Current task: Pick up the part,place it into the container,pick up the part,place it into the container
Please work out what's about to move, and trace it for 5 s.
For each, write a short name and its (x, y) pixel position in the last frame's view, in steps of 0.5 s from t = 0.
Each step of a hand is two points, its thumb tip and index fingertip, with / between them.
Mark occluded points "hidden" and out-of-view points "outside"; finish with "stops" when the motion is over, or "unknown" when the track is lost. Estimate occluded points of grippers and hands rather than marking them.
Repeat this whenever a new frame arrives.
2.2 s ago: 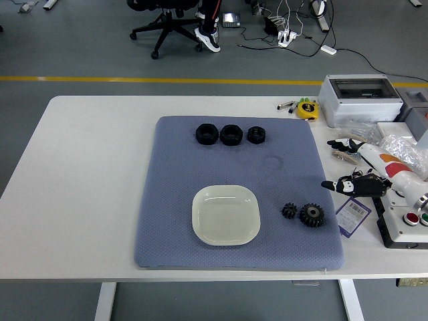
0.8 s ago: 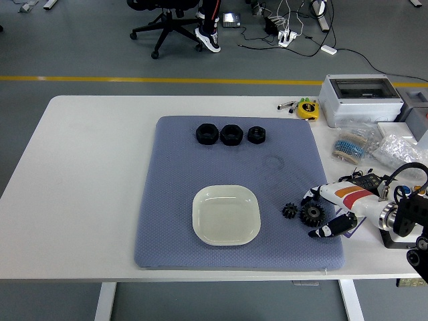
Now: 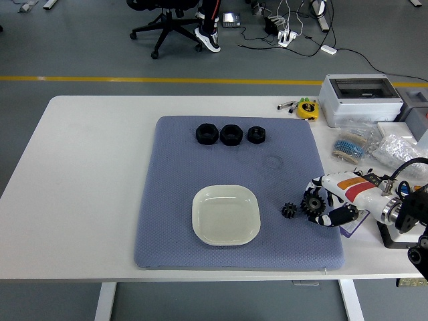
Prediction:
large black gear: (313, 205) (305, 185) (314, 183) (325, 180) (331, 173) (313, 176) (271, 188) (234, 195) (209, 204) (193, 218) (193, 218)
small black gear: (289, 211) (267, 202) (243, 197) (244, 196) (245, 197) (245, 197) (245, 197) hidden hidden (245, 197) (268, 199)
cream square dish: (226, 215) (225, 214) (213, 217) (215, 217) (216, 217) (216, 217) (216, 217) (216, 217) (216, 217) (210, 219) (210, 219)
white and black robot hand: (310, 219)/(306, 195) (301, 199)/(297, 174) (310, 197)/(306, 173) (321, 194)/(318, 169) (327, 187)/(325, 162) (308, 191)/(305, 165) (268, 202)/(262, 177) (232, 210)/(225, 184) (208, 219)/(200, 194) (201, 223)/(181, 169) (207, 216)/(188, 164)
human hand with ring and bracelet: outside outside outside outside outside outside outside outside (53, 63)/(58, 72) (248, 130)/(248, 154) (276, 165)/(263, 195)

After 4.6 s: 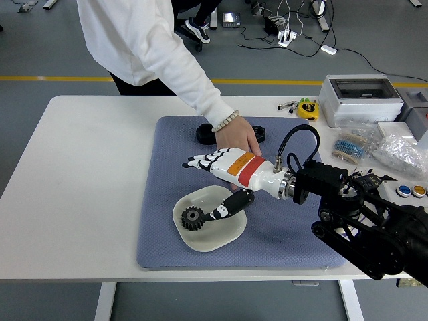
large black gear: (193, 218) (193, 218) (193, 218) (200, 212) (205, 209) stops
small black gear: (247, 197) (274, 199) (283, 199) (282, 199) (282, 199) (282, 199) (282, 199) (281, 198) (281, 197) (280, 197) (281, 192)
cream square dish: (210, 219) (210, 219) (210, 219) (216, 216) (219, 215) stops
white and black robot hand: (203, 218)/(183, 165) (208, 216)/(190, 164) (222, 208)/(207, 160) (251, 202)/(245, 169) (272, 204)/(271, 180) (281, 207)/(282, 187) (281, 206)/(284, 191) (280, 205)/(283, 192) (279, 203)/(283, 191) (279, 204)/(282, 191) (278, 198)/(283, 185)
human hand with ring and bracelet: (260, 156)/(247, 183) (280, 168)/(267, 198) (229, 183)/(224, 203) (204, 186)/(204, 197) (159, 152)/(160, 160) (69, 92)/(70, 97) (29, 36)/(27, 40) outside outside outside outside

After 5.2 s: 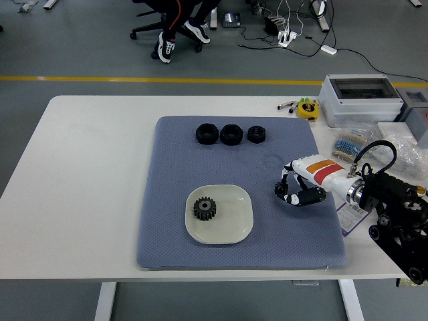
small black gear: (282, 189) (268, 173) (252, 187) (259, 193) (266, 197) (265, 196) (267, 195) (271, 196) (274, 194) (274, 186) (255, 182)
white and black robot hand: (278, 195)/(284, 183) (266, 180)/(270, 165) (237, 197)/(236, 180) (253, 184)/(253, 167) (263, 203)/(251, 165) (259, 209)/(247, 177) (262, 204)/(257, 187) (265, 201)/(263, 192) (268, 197)/(267, 189) (267, 187)/(267, 181) (248, 183)/(249, 177)

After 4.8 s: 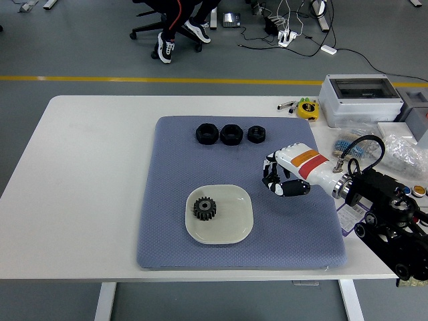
small black gear: (271, 181) (232, 185) (226, 207) (228, 213) (229, 217) stops
white and black robot hand: (263, 181)/(265, 175) (224, 187)/(225, 181) (217, 211)/(201, 186) (222, 206)/(206, 168) (234, 186)/(223, 140) (282, 104)/(292, 70) (388, 73)/(375, 72) (393, 99)/(375, 100) (396, 117)/(373, 119) (396, 121)/(373, 123) (398, 121)/(374, 124)

